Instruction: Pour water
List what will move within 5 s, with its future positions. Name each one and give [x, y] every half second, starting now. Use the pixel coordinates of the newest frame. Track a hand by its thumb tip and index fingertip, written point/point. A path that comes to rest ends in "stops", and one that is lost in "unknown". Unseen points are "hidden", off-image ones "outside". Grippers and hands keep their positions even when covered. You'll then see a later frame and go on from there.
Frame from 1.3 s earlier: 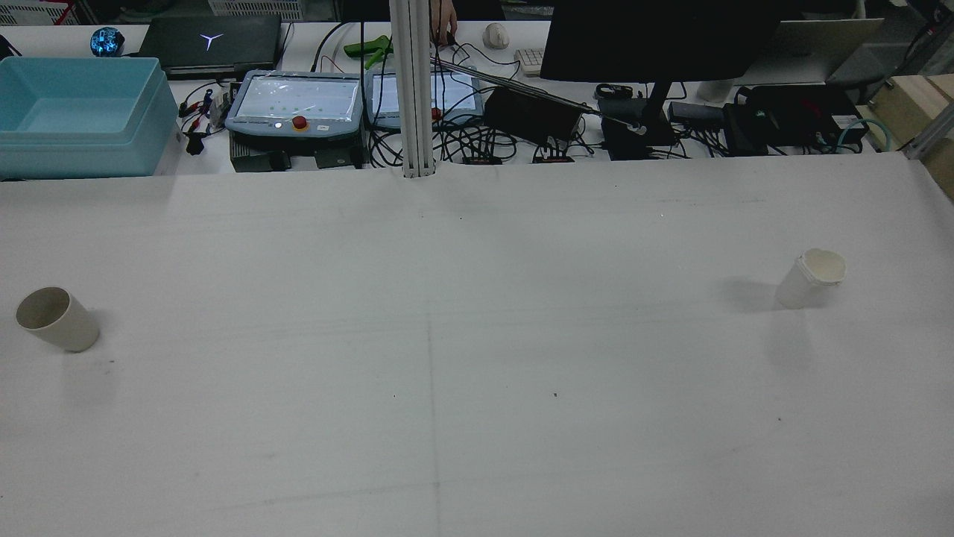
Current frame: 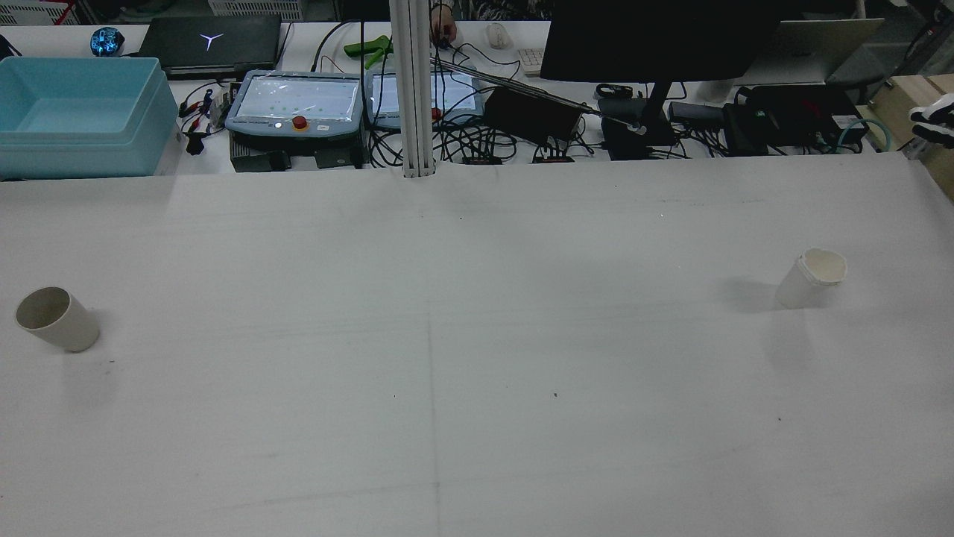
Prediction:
beige cup: [58, 319] [58, 319] [58, 319] [58, 319] [59, 317] [67, 311] [66, 305] [65, 299] [58, 291] [49, 296] [32, 303]
left robot hand: outside outside [0, 352]/[19, 248] [28, 353]/[42, 250] [68, 353]/[75, 253] [90, 340]/[101, 248] [95, 328]/[108, 250] [99, 316]/[114, 251] [93, 306]/[109, 241] [83, 311]/[98, 243] [63, 318]/[78, 248]
right robot hand: [927, 136]/[909, 115] [893, 138]/[881, 120] [880, 137]/[869, 121] [877, 137]/[867, 121] [876, 137]/[866, 122] [878, 139]/[870, 122] [895, 147]/[883, 123] [913, 166]/[897, 132] [902, 245]/[877, 199] [862, 283]/[839, 222] [823, 294]/[807, 230]
human hand: [453, 30]/[446, 39] [454, 29]/[443, 41] [455, 32]/[442, 44] [468, 27]/[456, 38] [489, 21]/[478, 30] [510, 33]/[499, 42] [510, 32]/[499, 41] [510, 32]/[500, 41] [513, 35]/[504, 46] [510, 32]/[501, 43] [529, 29]/[522, 41]

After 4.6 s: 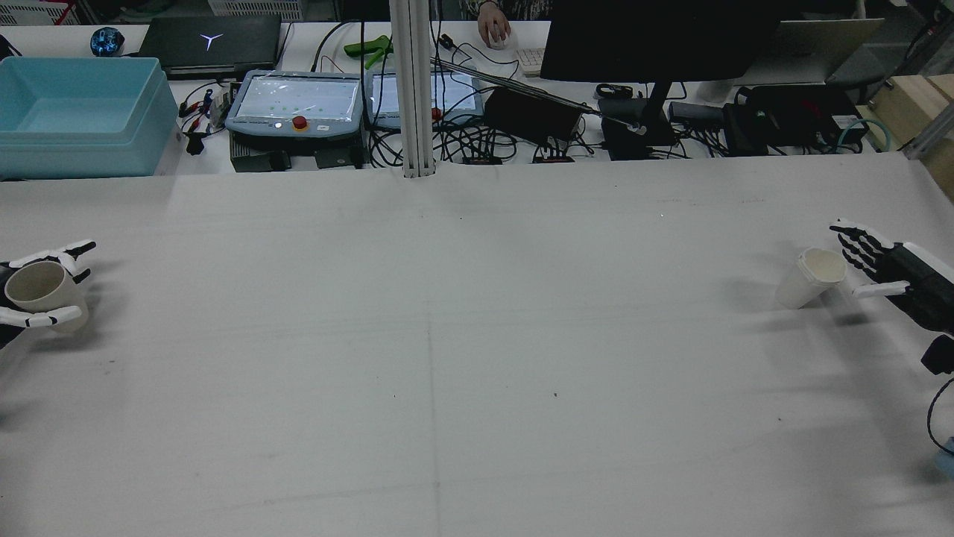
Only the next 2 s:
beige cup: [46, 297] [28, 305] [13, 307] [70, 282] [134, 254]
white paper cup: [811, 279] [811, 279] [807, 275] [781, 191] [753, 100]
left robot hand: [81, 312]/[95, 243] [57, 320]/[72, 250] [40, 321]/[54, 251] [100, 299]/[116, 230] [165, 275]/[185, 208]
right robot hand: [853, 292]/[830, 227] [814, 295]/[801, 231] [801, 291]/[775, 239] [770, 214]/[746, 156] [737, 132]/[715, 65]
human hand: [510, 31]/[501, 42] [534, 29]/[528, 40] [545, 38]/[532, 51] [530, 35]/[518, 48] [513, 31]/[504, 44]

